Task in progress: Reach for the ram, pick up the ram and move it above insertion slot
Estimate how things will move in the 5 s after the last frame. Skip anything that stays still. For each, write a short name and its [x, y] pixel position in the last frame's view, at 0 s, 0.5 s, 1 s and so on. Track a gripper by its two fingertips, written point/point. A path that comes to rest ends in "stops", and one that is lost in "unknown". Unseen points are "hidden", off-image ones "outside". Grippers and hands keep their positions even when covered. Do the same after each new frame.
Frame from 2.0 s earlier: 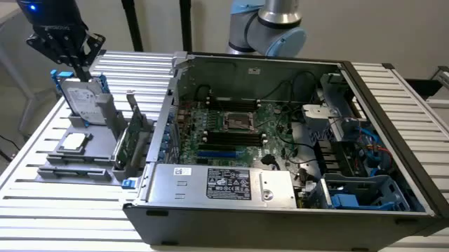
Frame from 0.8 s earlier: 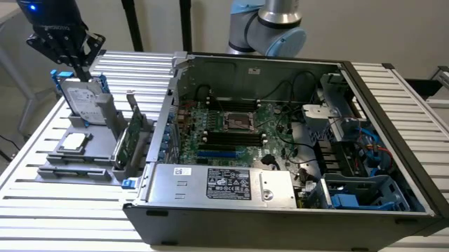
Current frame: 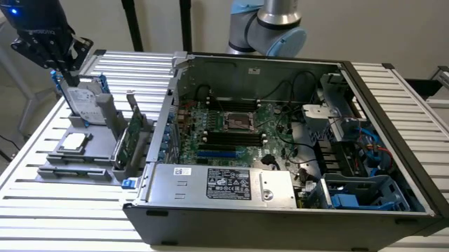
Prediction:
gripper: [79, 83]/[78, 83] [70, 90]/[69, 90] [64, 98]/[64, 98] [60, 108]/[59, 108] [56, 120]/[55, 120] [55, 123]/[54, 123] stops

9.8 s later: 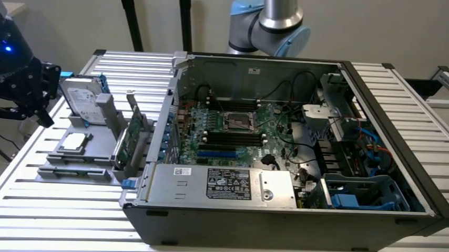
gripper: [49, 125]/[48, 125] [48, 125]/[48, 125] [48, 125]/[48, 126] [48, 126]/[47, 126] [47, 126]/[47, 126] [47, 126]/[47, 126] [47, 126]/[47, 126] [50, 123]/[45, 129] [52, 119]/[42, 132] [54, 120]/[42, 134] [55, 124]/[44, 138]

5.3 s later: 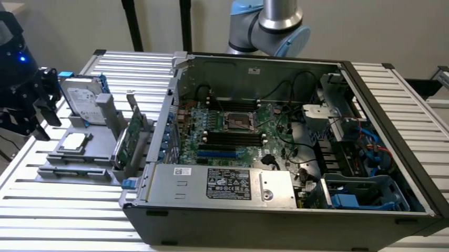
gripper: [56, 126]/[45, 140] [58, 129]/[47, 143] [60, 132]/[50, 146] [62, 135]/[52, 149] [64, 139]/[54, 153] [65, 143]/[55, 157] [66, 146]/[56, 160] [66, 151]/[57, 165] [67, 156]/[57, 170] [69, 159]/[59, 173] [70, 161]/[62, 175]

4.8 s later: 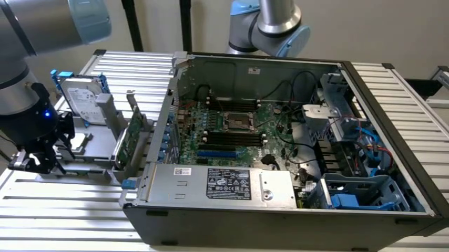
gripper: [70, 160]/[61, 174] [71, 163]/[63, 177] [73, 165]/[65, 179] [76, 167]/[68, 181] [77, 167]/[71, 180] [79, 167]/[73, 180] [78, 167]/[73, 180] [78, 168]/[73, 180] [77, 171]/[75, 176] stops

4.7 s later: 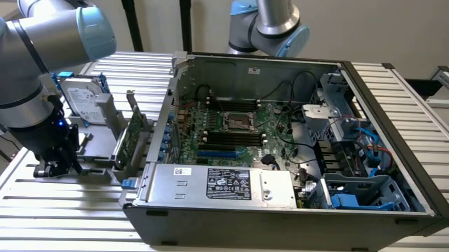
green RAM stick: [73, 172] [73, 171] [71, 169] [69, 165] [70, 159] [72, 152] [74, 146] [76, 140] [82, 132] [89, 123] [97, 114]
gripper: [76, 173]/[76, 175] [76, 172]/[75, 174] [75, 170]/[74, 171] [73, 166]/[72, 167] [70, 161]/[69, 162] [66, 155]/[66, 157] [71, 149]/[70, 150] [78, 141]/[78, 143] [87, 133]/[86, 135] [96, 124]/[95, 126] [105, 115]/[105, 117]

